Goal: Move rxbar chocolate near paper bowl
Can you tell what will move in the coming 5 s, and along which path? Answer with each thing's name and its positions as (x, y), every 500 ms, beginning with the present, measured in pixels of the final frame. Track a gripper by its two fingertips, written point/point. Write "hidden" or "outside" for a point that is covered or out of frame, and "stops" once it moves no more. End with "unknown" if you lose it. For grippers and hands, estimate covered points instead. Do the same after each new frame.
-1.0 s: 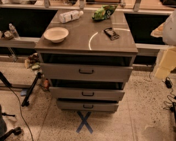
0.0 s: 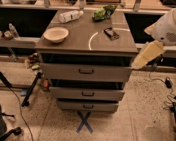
black chocolate rxbar: (112, 34) (112, 34) (112, 34) (112, 34) (112, 34) (112, 34) (112, 34) (111, 34) (109, 34) (107, 33) (100, 32)
robot gripper with yellow fingers: (134, 67)/(145, 30) (126, 54)/(146, 29) (122, 45)/(146, 29) (119, 39)/(143, 29) (114, 38)/(137, 30) (107, 38)/(127, 30) (102, 38)/(118, 30) (104, 36)/(115, 30) (106, 35)/(111, 32) (104, 34)/(109, 31) (98, 33)/(103, 29)

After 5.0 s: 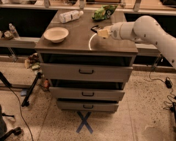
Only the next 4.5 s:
black chocolate rxbar: (100, 32) (87, 35) (78, 37) (74, 38) (72, 40) (71, 41) (69, 40) (69, 39) (70, 40) (70, 40)
white paper bowl: (56, 35) (56, 35) (56, 35) (55, 34) (55, 34) (54, 34) (53, 33) stops
robot gripper with yellow fingers: (98, 33)/(103, 29) (86, 36)/(91, 32) (76, 39)/(82, 34) (73, 40)/(78, 36) (70, 42)/(75, 37) (68, 42)/(74, 38) (67, 41)/(72, 36) (66, 40)/(73, 35) (65, 41)/(76, 33) (69, 38)/(86, 30)

